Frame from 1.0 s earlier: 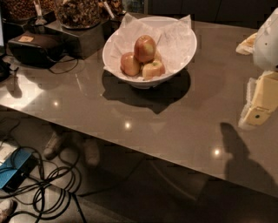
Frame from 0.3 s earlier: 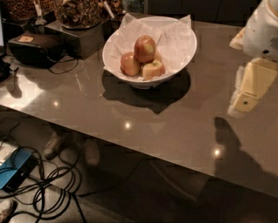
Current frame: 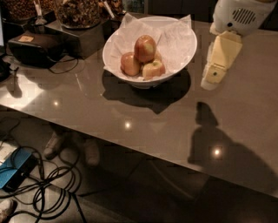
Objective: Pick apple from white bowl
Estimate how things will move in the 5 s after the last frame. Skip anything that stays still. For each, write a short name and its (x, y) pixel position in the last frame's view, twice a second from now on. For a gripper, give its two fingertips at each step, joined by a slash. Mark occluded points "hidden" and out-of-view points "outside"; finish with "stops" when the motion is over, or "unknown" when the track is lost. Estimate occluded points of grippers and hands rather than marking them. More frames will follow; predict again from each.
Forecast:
robot gripper with yellow fingers: (208, 87)/(212, 31) (199, 80)/(207, 27) (183, 67)/(193, 19) (162, 52)/(175, 10) (152, 45)/(166, 7) (145, 41)/(160, 11) (141, 42)/(157, 17) (137, 45)/(155, 22) (134, 47)/(154, 27) (133, 53)/(153, 33) (134, 58)/(153, 38)

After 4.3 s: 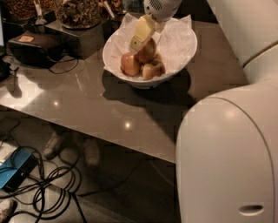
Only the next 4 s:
red apple: (145, 49) (145, 49) (145, 49) (145, 49) (145, 49) (144, 43) (138, 41) (130, 40) (122, 39)
robot gripper with yellow fingers: (133, 52)/(153, 32) (134, 56)/(153, 37) (135, 61)/(153, 41) (136, 63)/(152, 45) (137, 62)/(152, 45) (137, 57)/(150, 38) (132, 56)/(144, 34) (125, 56)/(136, 31) (117, 56)/(128, 28)

